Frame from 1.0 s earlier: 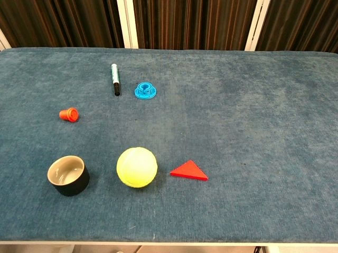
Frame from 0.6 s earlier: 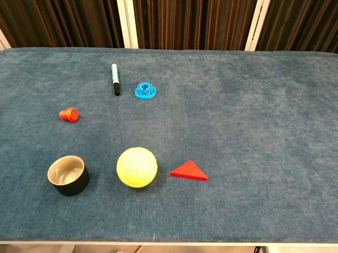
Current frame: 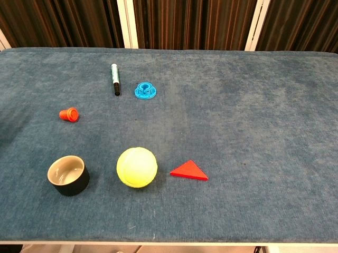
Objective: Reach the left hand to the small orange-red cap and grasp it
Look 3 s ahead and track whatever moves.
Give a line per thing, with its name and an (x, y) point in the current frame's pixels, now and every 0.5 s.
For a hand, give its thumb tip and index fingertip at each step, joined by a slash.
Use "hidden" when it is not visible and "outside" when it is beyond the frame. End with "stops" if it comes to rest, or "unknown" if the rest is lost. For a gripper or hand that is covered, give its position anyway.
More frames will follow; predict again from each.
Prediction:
left robot hand: outside (26, 113)/(44, 83) (43, 116)/(57, 97) (55, 121)/(66, 102) (63, 122)/(74, 108) (66, 120)/(72, 109) (64, 113)/(70, 103)

